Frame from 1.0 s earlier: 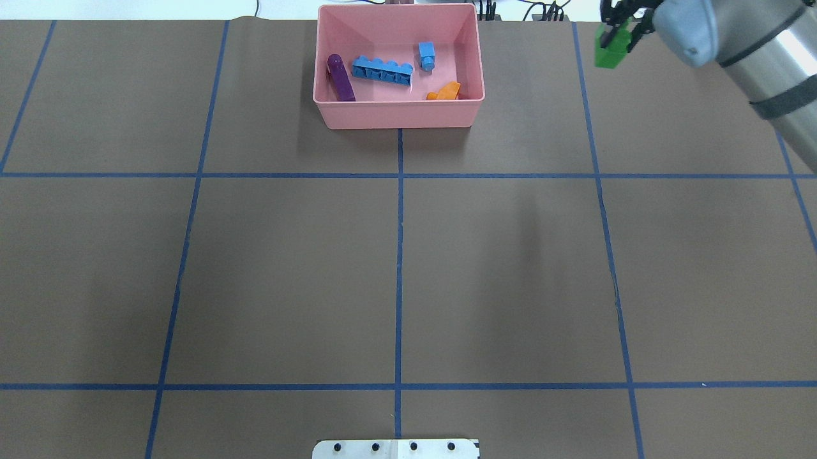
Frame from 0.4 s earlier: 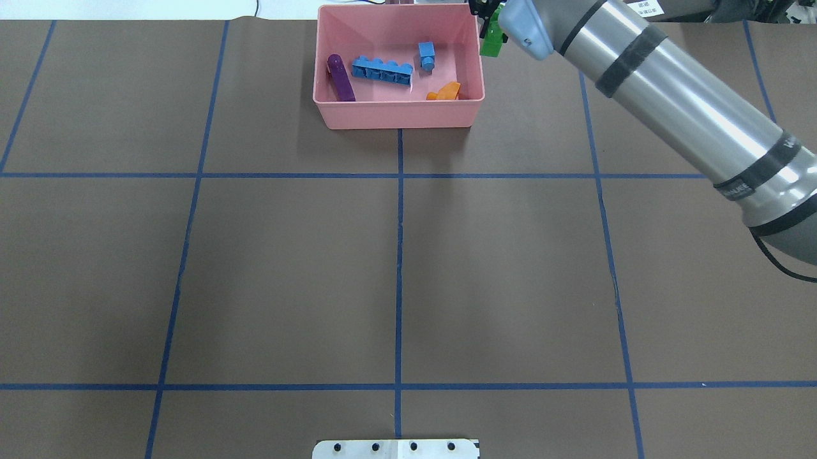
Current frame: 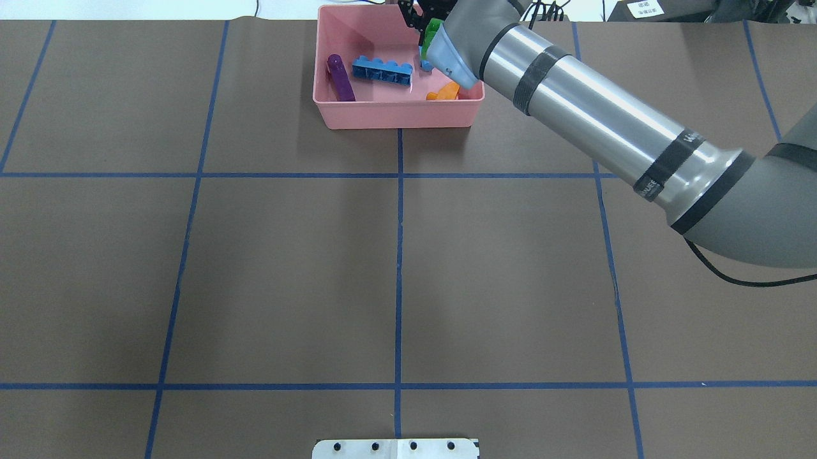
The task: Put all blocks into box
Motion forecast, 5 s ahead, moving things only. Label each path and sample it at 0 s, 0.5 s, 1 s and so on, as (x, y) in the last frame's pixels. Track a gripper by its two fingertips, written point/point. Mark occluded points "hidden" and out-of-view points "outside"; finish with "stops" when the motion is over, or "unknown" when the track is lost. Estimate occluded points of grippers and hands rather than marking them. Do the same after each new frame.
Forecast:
green block: (431, 38) (396, 68) (389, 79) (386, 88) (383, 97) stops
robot's right gripper: (424, 44)/(441, 48) (388, 71)/(404, 76) (368, 86)/(400, 96) (376, 72)/(422, 84) (441, 44)/(492, 53) (589, 58)/(642, 59) (778, 119)/outside outside outside outside outside

